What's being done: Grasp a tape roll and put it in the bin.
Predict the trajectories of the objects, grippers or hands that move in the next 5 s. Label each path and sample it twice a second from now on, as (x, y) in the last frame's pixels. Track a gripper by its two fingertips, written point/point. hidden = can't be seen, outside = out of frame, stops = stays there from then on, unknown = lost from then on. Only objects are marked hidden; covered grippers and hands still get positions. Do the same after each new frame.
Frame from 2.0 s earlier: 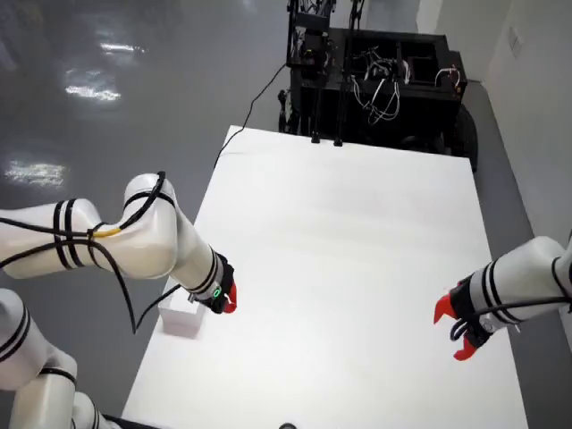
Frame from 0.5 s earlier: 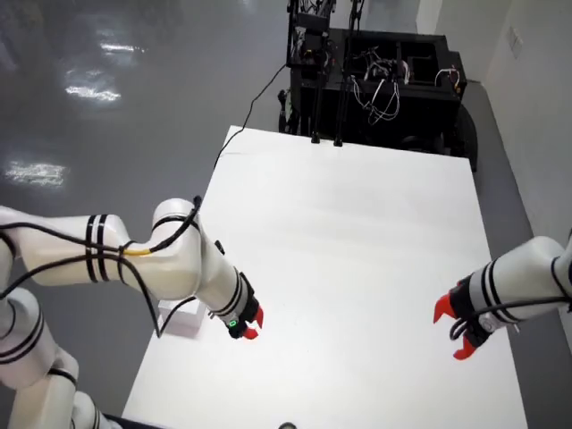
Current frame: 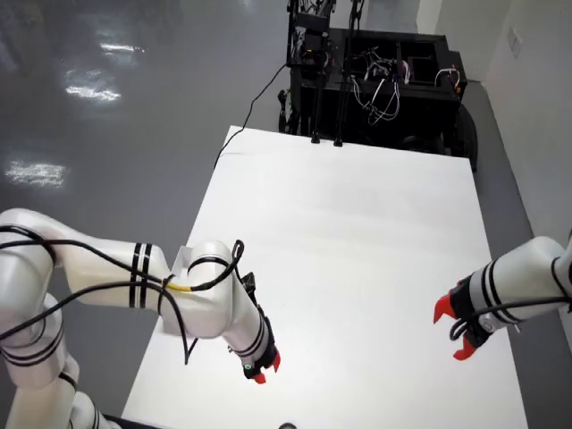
black tape roll: (288, 427) (288, 427) (288, 427) (288, 427) hidden hidden hidden hidden (294, 427) (295, 392) (277, 327)
gripper: (277, 365)/(259, 377) (288, 411)/(268, 418) outside outside outside outside outside outside outside (290, 413)/(289, 414) (275, 335)/(275, 336)

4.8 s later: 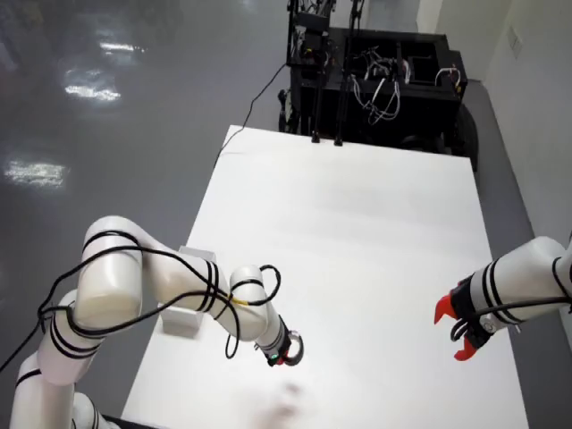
black tape roll: (291, 349) (255, 294) (227, 264) (211, 271) (195, 277) (185, 284) (183, 293) (181, 301) (181, 303) hidden hidden
gripper: (284, 364)/(284, 364) (256, 299)/(255, 300) (216, 267)/(216, 268) (196, 265)/(196, 266) (191, 273)/(191, 273) (192, 261)/(194, 285) (205, 277)/(205, 277) (229, 286)/(229, 286) (249, 309)/(248, 309) (258, 344)/(257, 346) (254, 351)/(248, 356)

